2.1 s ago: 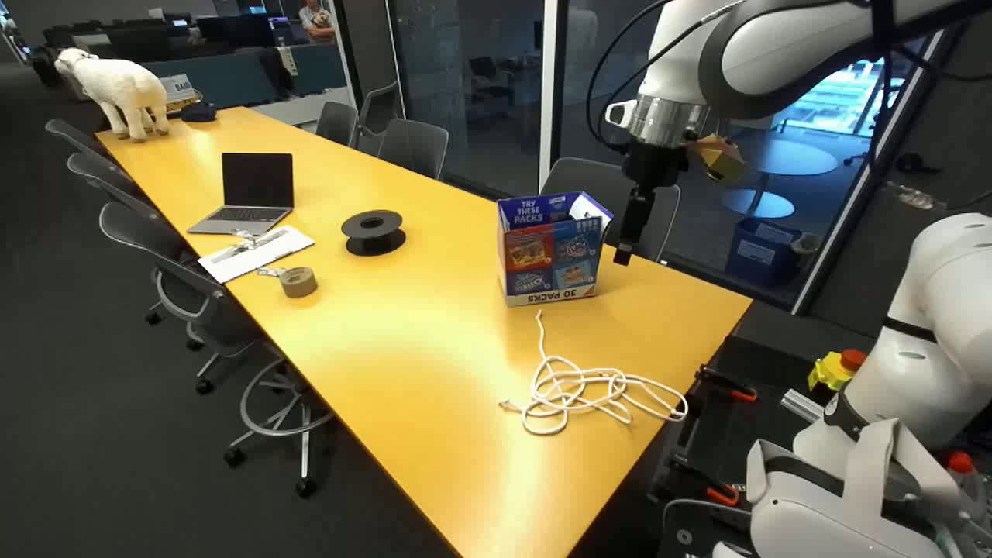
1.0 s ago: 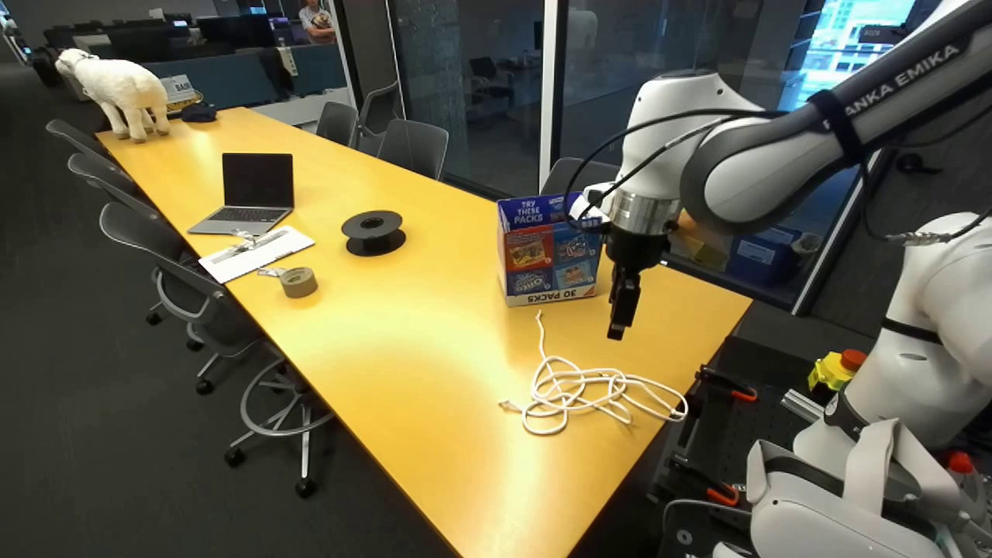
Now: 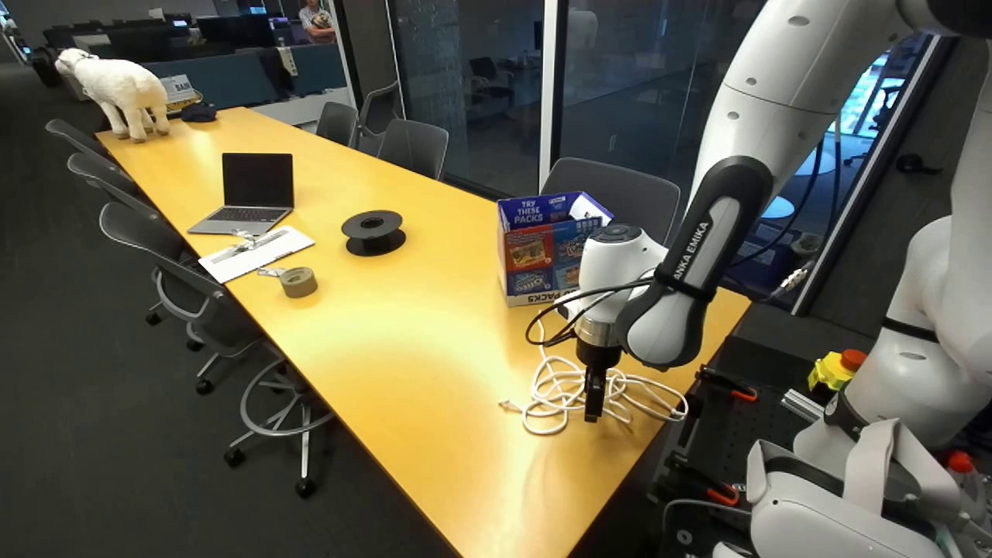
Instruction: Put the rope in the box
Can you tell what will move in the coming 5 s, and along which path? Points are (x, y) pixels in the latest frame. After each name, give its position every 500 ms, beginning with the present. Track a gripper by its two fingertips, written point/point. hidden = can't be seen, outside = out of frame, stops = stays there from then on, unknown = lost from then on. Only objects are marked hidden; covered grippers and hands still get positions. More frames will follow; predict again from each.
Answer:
gripper: (591, 384)/(591, 419) (579, 379)/(581, 413) (568, 376)/(571, 410) stops

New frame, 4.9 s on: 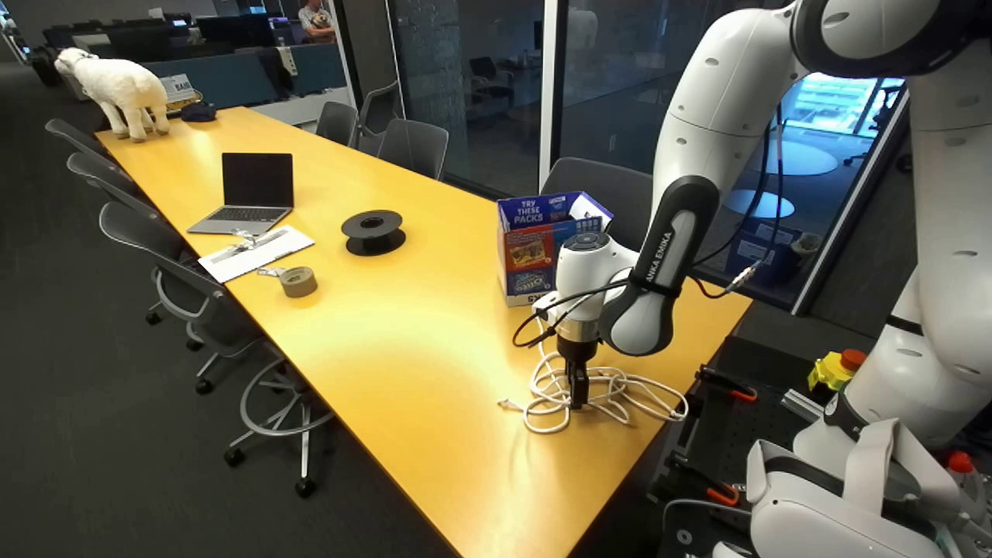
white rope: (586, 394) (584, 391) (585, 380) (586, 368) (570, 331) (537, 287) (524, 239) (523, 199) (523, 162) (524, 133) (529, 121)
gripper: (569, 375)/(576, 407) (570, 384)/(573, 398) (571, 388)/(572, 392) (570, 362)/(571, 365) (555, 298)/(555, 301) (529, 224)/(528, 228) (516, 164)/(514, 167) (527, 98)/(524, 101) (535, 33)/(531, 36) (537, 7)/(533, 11) (543, 0)/(539, 3)

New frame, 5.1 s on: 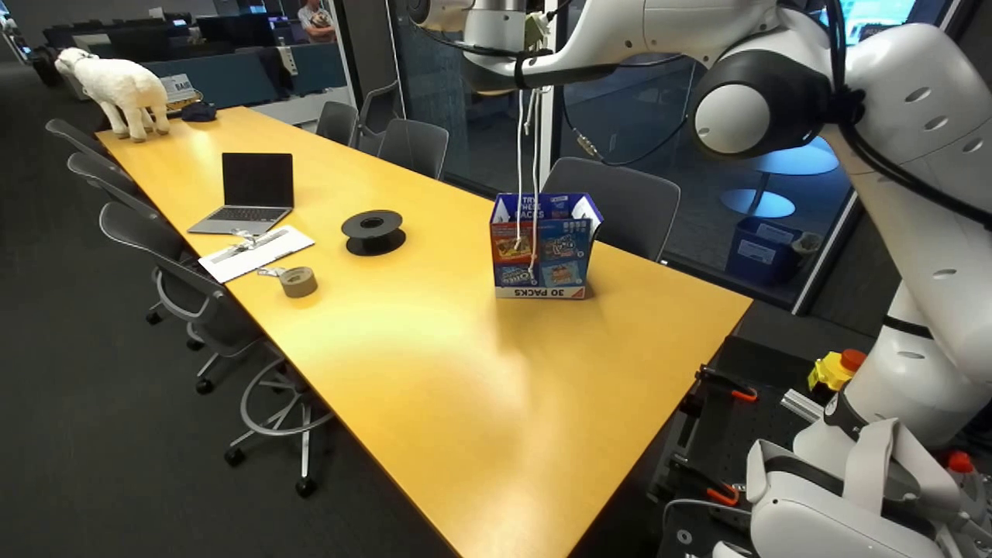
white rope: (530, 118) (536, 103) (543, 79) (544, 70) (544, 68) (547, 80) (544, 93) (539, 107) (534, 120) (528, 135) (527, 150)
gripper: (541, 1)/(537, 4) outside outside outside outside outside outside outside outside (534, 38)/(531, 41) (535, 70)/(532, 73)

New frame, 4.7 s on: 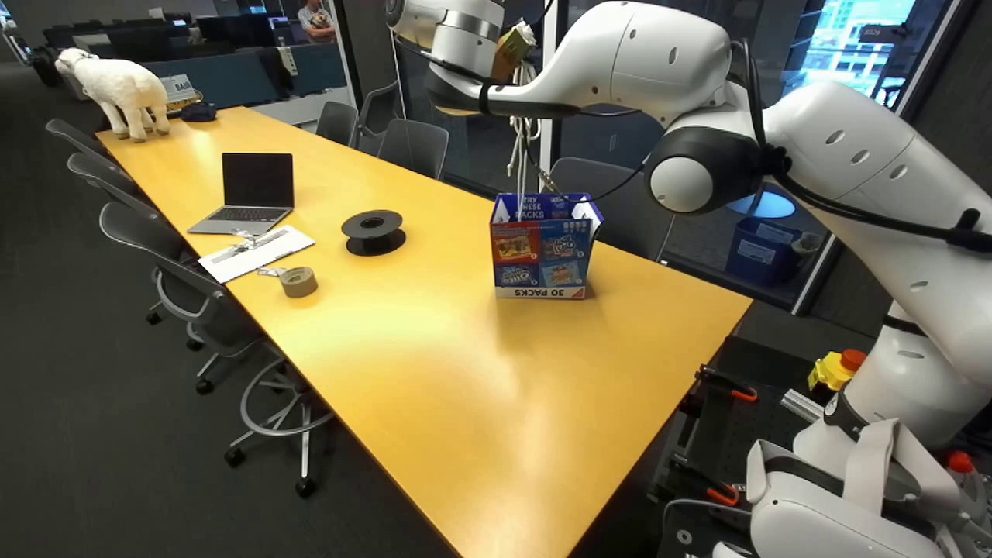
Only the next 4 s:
white rope: (524, 143) (529, 157) (532, 180) (535, 197) (539, 220) (544, 242) hidden hidden hidden
gripper: (533, 56)/(530, 59) (536, 88)/(533, 91) (535, 124)/(533, 126) (537, 149)/(534, 152) (544, 188)/(542, 190) (555, 206)/(548, 211) (559, 189)/(543, 201) (562, 152)/(542, 167) (550, 140)/(531, 152)

